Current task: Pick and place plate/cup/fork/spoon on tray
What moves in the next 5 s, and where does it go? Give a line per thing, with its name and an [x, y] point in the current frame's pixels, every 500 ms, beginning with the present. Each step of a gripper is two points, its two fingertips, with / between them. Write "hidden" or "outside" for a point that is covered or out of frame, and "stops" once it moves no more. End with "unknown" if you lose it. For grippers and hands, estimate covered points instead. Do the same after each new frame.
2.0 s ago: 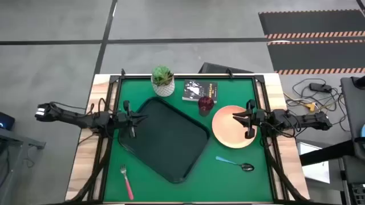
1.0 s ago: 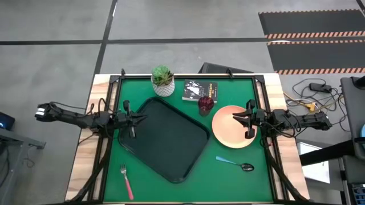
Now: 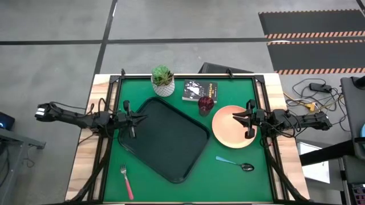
dark red translucent cup: [205, 106] [205, 106] [205, 106] [205, 106] [205, 106] [205, 106] [205, 106] [205, 106] [204, 103] [185, 100] [165, 102]
robot's left gripper: [148, 116]/[148, 116] [148, 116]/[148, 116] [141, 109]/[141, 109] [135, 102]/[135, 102] [133, 99]/[133, 99] [131, 99]/[131, 99] [134, 100]/[134, 100] stops
robot's right gripper: [231, 118]/[231, 116] [232, 118]/[232, 116] [232, 110]/[232, 109] [221, 104]/[222, 102] [209, 105]/[210, 104] [198, 101]/[199, 100] [197, 105]/[200, 101] [196, 108]/[200, 104] [200, 106]/[200, 105] [182, 101]/[182, 101] [164, 104]/[164, 103]

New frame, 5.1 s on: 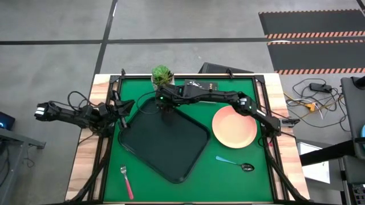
robot's right gripper: [164, 104]/[164, 104] [162, 110]/[162, 110] [162, 112]/[162, 111] [159, 112]/[159, 108] [166, 110]/[166, 106] [166, 111]/[166, 111] [164, 110]/[164, 110] [175, 131]/[175, 131] [200, 134]/[200, 134] [208, 127]/[208, 126] [208, 122]/[209, 122]

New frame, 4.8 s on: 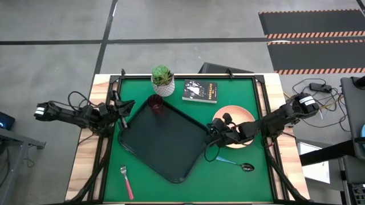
peach round plate: [234, 126] [234, 126] [234, 126] [234, 126] [231, 116] [224, 115] [208, 119] [196, 121] [190, 126] [184, 130] [178, 133]
robot's right gripper: [206, 124]/[206, 124] [209, 124]/[213, 123] [210, 124]/[213, 123] [211, 124]/[212, 123] [211, 123]/[211, 123] [207, 123]/[207, 123] [196, 130]/[196, 130] [184, 138]/[184, 137] [180, 144]/[180, 144] [176, 150]/[176, 150] [172, 153]/[172, 153]

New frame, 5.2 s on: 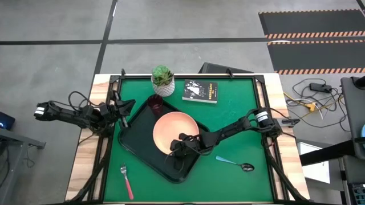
peach round plate: [176, 134] [176, 134] [176, 134] [176, 134] [176, 134] [177, 135] [180, 138] stops
robot's left gripper: [136, 100]/[136, 100] [136, 100]/[136, 100] [146, 105]/[146, 105] [162, 137]/[162, 137] [152, 136]/[152, 136] [160, 133]/[160, 133] [159, 142]/[159, 142] [139, 176]/[139, 176] [125, 185]/[125, 185] [125, 184]/[127, 185] [121, 180]/[128, 181]
robot's right gripper: [171, 154]/[171, 154] [172, 155]/[173, 153] [186, 149]/[187, 144] [200, 138]/[200, 136] [209, 125]/[209, 124] [220, 121]/[221, 119] [220, 121]/[220, 120] [220, 121]/[220, 120] [221, 117]/[222, 116] stops

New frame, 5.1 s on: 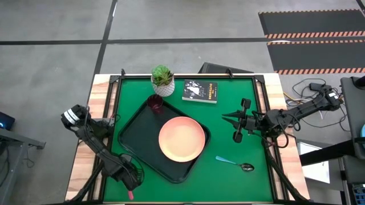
fork with pink handle: [127, 182] [122, 182] [135, 175] [165, 156] [182, 160] [188, 162] [192, 160] [189, 160] [197, 171] [210, 187] [209, 188]
robot's left gripper: [121, 179]/[128, 181] [124, 179]/[124, 179] [138, 174]/[138, 175] [169, 157]/[169, 158] [185, 154]/[185, 155] [191, 164]/[191, 164] [194, 157]/[194, 158] [194, 156]/[194, 157] [195, 155]/[195, 156] [190, 151]/[190, 153] [186, 145]/[186, 148]
robot's right gripper: [222, 117]/[222, 115] [222, 117]/[222, 116] [221, 123]/[221, 121] [217, 139]/[217, 138] [201, 150]/[200, 149] [196, 158]/[190, 152] [196, 167]/[186, 162] [191, 165]/[190, 164] [192, 164]/[192, 164] [191, 151]/[191, 151] [205, 138]/[205, 137]

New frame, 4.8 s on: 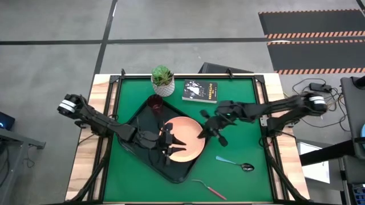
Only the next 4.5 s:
fork with pink handle: [209, 188] [209, 188] [209, 188] [209, 188] [209, 188] [210, 187] [208, 179] [197, 160] [198, 173] [199, 177]
robot's left gripper: [187, 145]/[187, 148] [185, 144]/[185, 147] [178, 143]/[178, 146] [171, 140]/[170, 144] [168, 137]/[167, 140] [167, 136]/[167, 140] [167, 137]/[167, 140] [167, 138]/[166, 141] [173, 143]/[173, 146] [175, 145]/[175, 148]
robot's right gripper: [198, 138]/[198, 138] [210, 147]/[210, 147] [212, 170]/[212, 170] [211, 186]/[211, 186] [207, 192]/[209, 186] [206, 188]/[207, 184] [212, 179]/[213, 178] [198, 155]/[198, 155] [191, 138]/[191, 138] [197, 154]/[197, 153]

